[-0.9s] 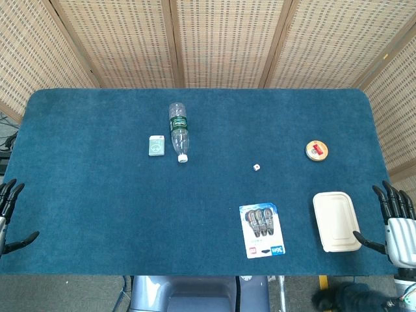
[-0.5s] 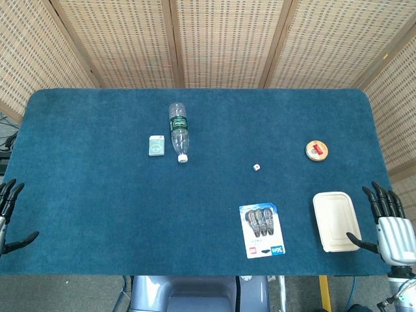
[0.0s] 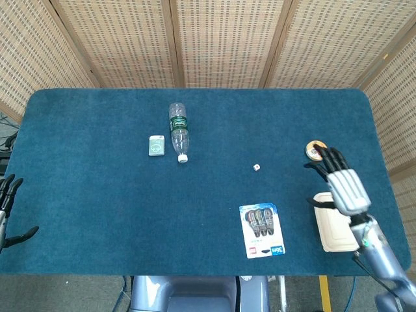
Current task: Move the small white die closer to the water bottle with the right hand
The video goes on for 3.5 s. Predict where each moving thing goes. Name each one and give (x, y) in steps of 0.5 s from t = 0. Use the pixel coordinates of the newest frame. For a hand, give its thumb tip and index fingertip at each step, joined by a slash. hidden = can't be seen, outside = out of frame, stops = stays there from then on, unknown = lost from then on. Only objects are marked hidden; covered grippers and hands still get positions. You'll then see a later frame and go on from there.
small white die: (257, 167) (257, 167) (257, 167) (257, 167) (257, 167) (257, 157) (274, 140) (227, 142)
left robot hand: (38, 227)/(23, 179) (36, 222)/(20, 173) (35, 219)/(19, 171) (35, 218)/(19, 170) (35, 218)/(18, 170) (36, 220)/(21, 172) (34, 223)/(18, 174) (34, 222)/(17, 174)
right robot hand: (307, 199)/(304, 166) (261, 175)/(257, 161) (256, 175)/(251, 162) (259, 172)/(255, 163) (259, 171)/(255, 163) (257, 161)/(255, 155) (274, 146)/(271, 137) (280, 148)/(267, 110)

